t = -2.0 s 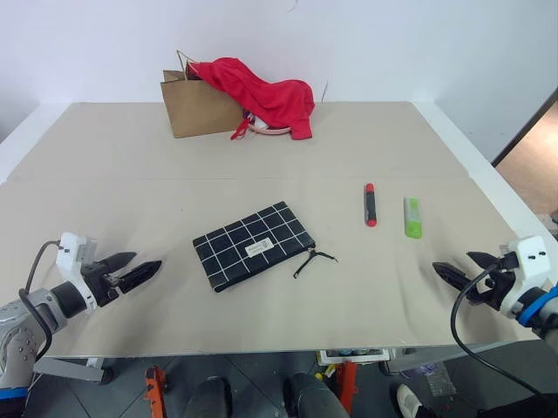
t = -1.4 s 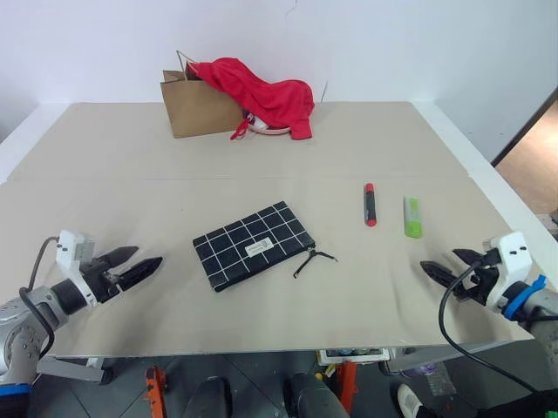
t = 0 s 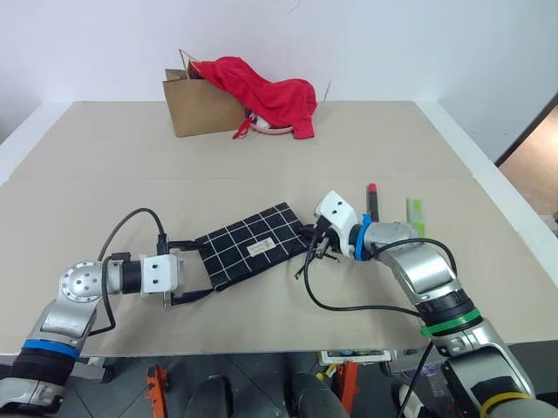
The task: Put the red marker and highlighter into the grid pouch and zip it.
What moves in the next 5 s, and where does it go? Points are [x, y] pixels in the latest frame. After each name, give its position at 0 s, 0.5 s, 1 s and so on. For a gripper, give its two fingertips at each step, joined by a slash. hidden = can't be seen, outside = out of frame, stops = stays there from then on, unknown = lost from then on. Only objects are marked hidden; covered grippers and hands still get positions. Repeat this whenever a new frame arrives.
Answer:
black grid pouch: [254, 246] [254, 246] [254, 246] [254, 246] [254, 245] [253, 237] [249, 218] stops
left gripper: [210, 246]/[214, 289] [221, 242]/[226, 285] [224, 243]/[228, 285] [240, 248]/[243, 282] [254, 265]/[260, 268] [251, 255]/[257, 258] [242, 226]/[245, 230] stops
right gripper: [296, 230]/[302, 226] [290, 230]/[297, 226] [292, 245]/[297, 241] [291, 244]/[296, 240] [291, 242]/[297, 236] [294, 231]/[306, 215] [310, 213]/[326, 199] [299, 216]/[314, 205] [303, 211]/[308, 208] [271, 224]/[275, 220] [245, 234]/[248, 230]

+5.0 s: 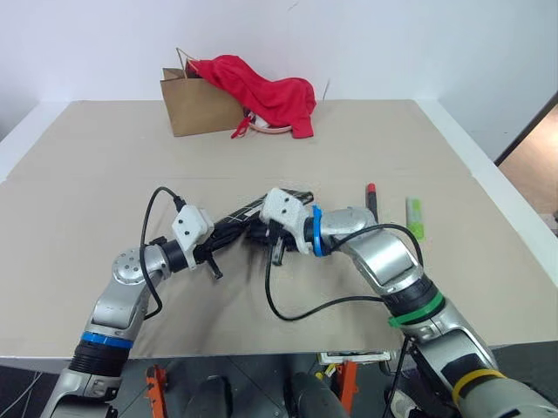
black grid pouch: [252, 219] [249, 217] [258, 219] [260, 220] [258, 224] [252, 232] stops
green highlighter: [412, 218] [412, 218] hidden [414, 218] [416, 199] [421, 152] [331, 231] [331, 224] [330, 230] [324, 226] [331, 226]
left gripper: [243, 225]/[246, 230] [239, 224]/[242, 228] [241, 226]/[244, 232] [243, 228]/[245, 234] [240, 233]/[242, 238] [235, 244]/[237, 249] [235, 242]/[238, 246] stops
right gripper: [245, 234]/[248, 230] [228, 257]/[233, 250] [337, 234]/[357, 202] [379, 232]/[405, 219] [403, 214]/[427, 210] [419, 175]/[438, 168] [349, 244]/[350, 226] [350, 238]/[351, 219] [348, 243]/[350, 224] [342, 239]/[344, 220] [349, 239]/[350, 220]

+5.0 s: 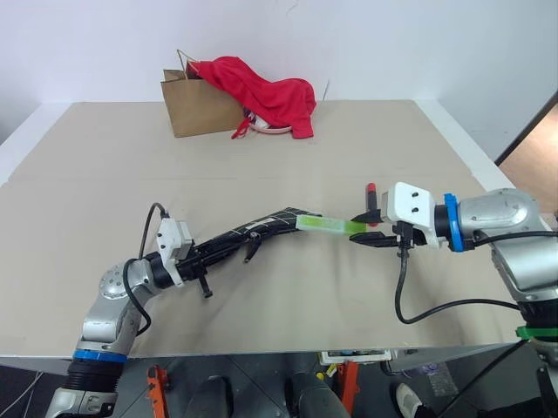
green highlighter: [331, 226] [318, 234] [324, 230] [307, 230] [286, 232] [289, 230] stops
red and black marker: [371, 205] [371, 205] [371, 205] [371, 205] [371, 205] [371, 205] [371, 205] [369, 202] [360, 193] [350, 211] [337, 208]
right gripper: [349, 239]/[350, 220] [337, 248]/[338, 228] [342, 243]/[344, 225] [325, 240]/[326, 222] [309, 234]/[310, 211] [326, 220]/[332, 189] [349, 220]/[368, 205] [360, 216]/[378, 210] [361, 207]/[374, 201] [365, 224]/[370, 212] [354, 222]/[357, 208]

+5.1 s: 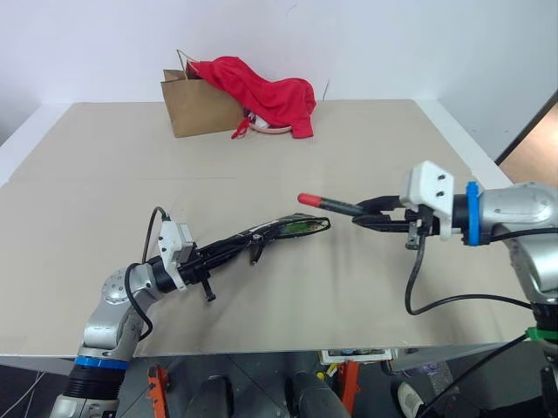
black grid pouch: [261, 236] [261, 236] [260, 235] [257, 233] [255, 226] [250, 221] [250, 217] stops
green highlighter: [291, 228] [290, 228] [289, 228] hidden hidden [277, 211] hidden hidden hidden hidden [281, 204]
red and black marker: [334, 206] [339, 228] [307, 230] [281, 230] [276, 216] [270, 214] hidden hidden hidden hidden [274, 207]
left gripper: [241, 243]/[243, 248] [241, 243]/[243, 248] [241, 241]/[243, 246] [241, 241]/[243, 246] [240, 237]/[242, 243] [235, 228]/[239, 233] stops
right gripper: [351, 220]/[354, 206] [359, 239]/[361, 225] [324, 238]/[324, 224] [291, 240]/[289, 219] [304, 243]/[307, 202] [295, 262]/[305, 227] [249, 235]/[262, 211] [249, 223]/[253, 219] [261, 226]/[263, 222] [284, 221]/[289, 215] [293, 220]/[302, 209]

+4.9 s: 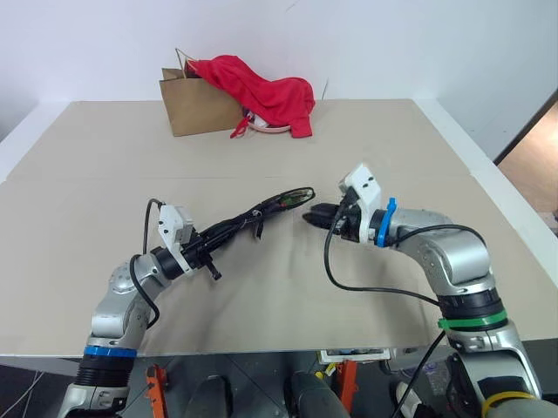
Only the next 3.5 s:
black grid pouch: [254, 216] [251, 216] [251, 216] [257, 218] [259, 216] [277, 227] [293, 243] [291, 253]
left gripper: [235, 224]/[238, 229] [235, 222]/[238, 228] [235, 222]/[238, 227] [237, 223]/[240, 228] [236, 222]/[239, 227] [252, 226]/[254, 234] [239, 227]/[249, 240] [195, 223]/[218, 239]
right gripper: [302, 217]/[310, 208] [260, 231]/[271, 211] [248, 228]/[253, 220] [282, 220]/[286, 216] [311, 226]/[319, 216] [347, 254]/[361, 234] [391, 253]/[406, 232] [392, 239]/[411, 220]

